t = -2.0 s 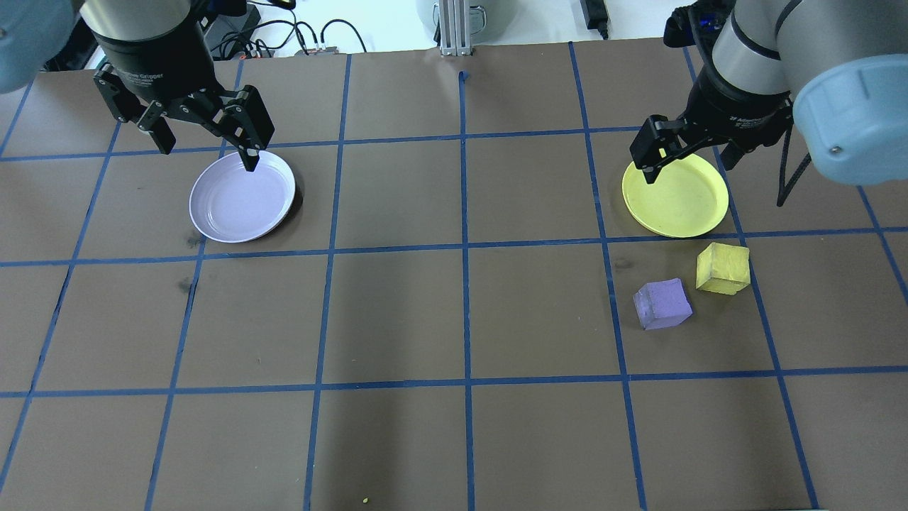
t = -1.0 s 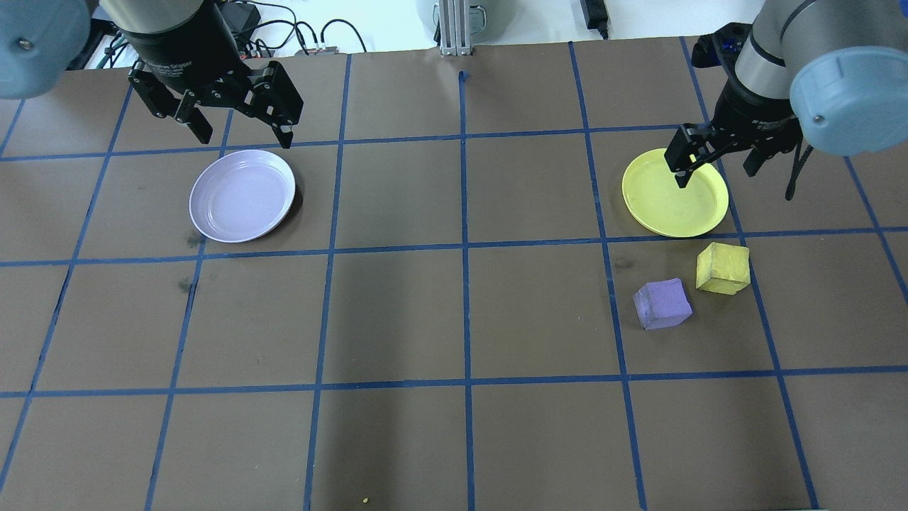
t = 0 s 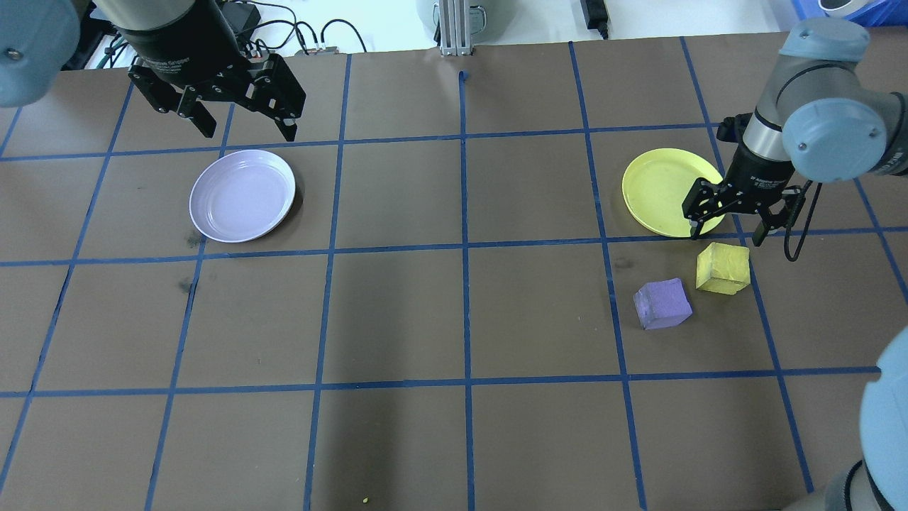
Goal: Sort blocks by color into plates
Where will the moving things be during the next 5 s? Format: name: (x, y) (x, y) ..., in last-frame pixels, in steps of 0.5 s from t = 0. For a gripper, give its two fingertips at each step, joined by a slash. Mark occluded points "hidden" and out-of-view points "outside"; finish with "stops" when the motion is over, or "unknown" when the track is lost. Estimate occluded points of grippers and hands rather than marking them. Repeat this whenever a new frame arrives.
yellow block: (724, 268) (724, 268) (724, 268) (729, 254) (728, 213) (705, 181) (680, 183) (674, 190) stops
robot's left gripper: (213, 130)/(289, 133) (216, 122)/(291, 122) (217, 117)/(292, 117) (215, 115)/(290, 115) (215, 115)/(290, 116) (215, 115)/(290, 115) (212, 112)/(288, 112) (212, 112)/(288, 112) (216, 115)/(291, 114) (208, 107)/(285, 106) (209, 109)/(286, 109)
robot's right gripper: (696, 237)/(754, 243) (701, 258)/(759, 261) (722, 277)/(722, 277) (727, 267)/(727, 267) (728, 221)/(728, 221) (692, 183)/(699, 183) (661, 188)/(710, 183) (667, 195)/(719, 190) (652, 262)/(704, 257) (646, 292)/(697, 289) (665, 310)/(665, 310)

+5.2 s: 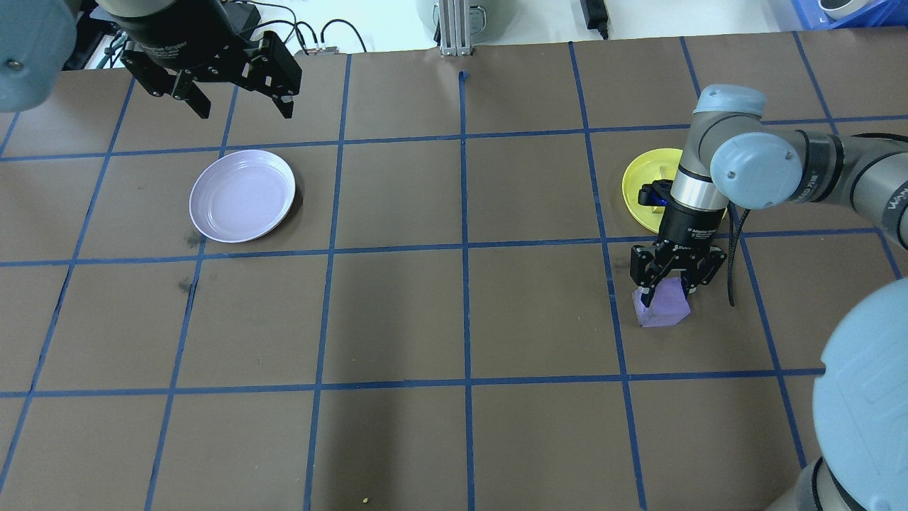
purple block: (661, 302) (637, 268) (558, 251) (469, 261) (416, 276) (406, 277) stops
robot's left gripper: (209, 110)/(286, 110) (212, 113)/(288, 113) (213, 114)/(289, 113) (214, 114)/(290, 114) (216, 115)/(291, 115) (219, 118)/(293, 118) (222, 120)/(295, 120) (226, 128)/(299, 128) (273, 166)/(340, 176) (333, 208)/(391, 231) (358, 201)/(408, 227)
robot's right gripper: (662, 306)/(662, 306) (648, 274)/(648, 274) (563, 247)/(563, 247) (455, 265)/(458, 265) (388, 271)/(442, 286) (384, 262)/(438, 278) (428, 229)/(483, 242) (554, 187)/(614, 185) (616, 166)/(686, 153) (620, 162)/(692, 148) (619, 156)/(691, 143)

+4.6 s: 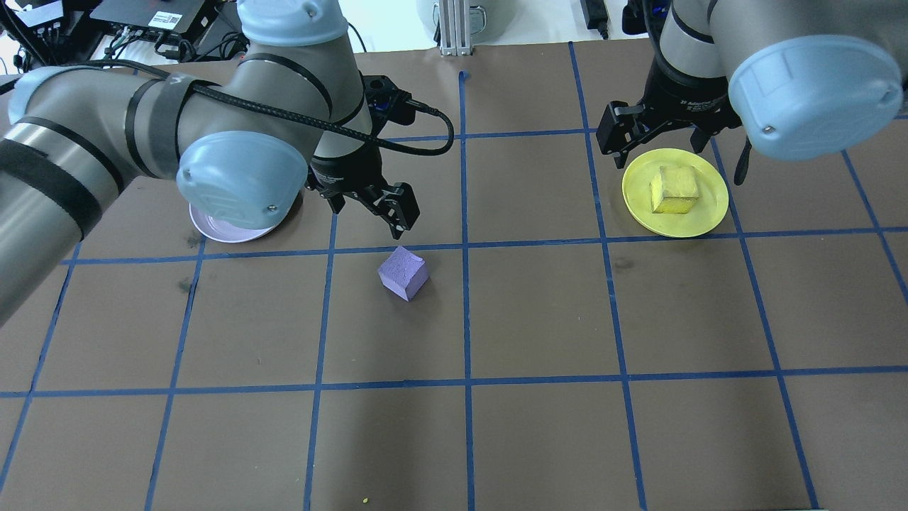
purple block: (403, 273) (403, 273) (403, 273) (403, 273) (403, 273) (403, 273) (406, 277) (406, 274) (386, 254) (334, 183) (259, 147)
robot's left gripper: (341, 208)/(396, 232) (361, 201)/(410, 228) (375, 221)/(419, 246) (379, 242)/(422, 265) (386, 259)/(431, 280) (392, 262)/(431, 281) (400, 269)/(421, 279) (403, 268)/(413, 273) (379, 242)/(390, 247) (316, 149)/(330, 153) (214, 138)/(228, 139)
robot's right gripper: (621, 162)/(693, 148) (619, 154)/(691, 140) (618, 150)/(690, 137) (618, 150)/(690, 136) stops

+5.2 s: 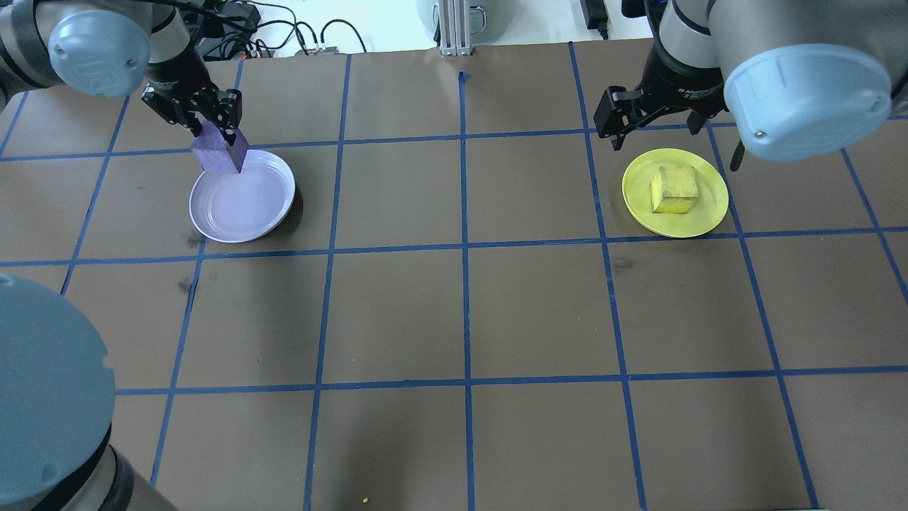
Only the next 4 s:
purple block: (220, 146) (224, 165) (236, 176) (238, 189) stops
robot's left gripper: (207, 146)/(220, 147) (213, 158)/(233, 159) (218, 168)/(251, 169) (210, 168)/(257, 169) (196, 129)/(249, 133) (178, 86)/(250, 92) (176, 92)/(254, 96) (192, 99)/(268, 101) (191, 100)/(267, 102)

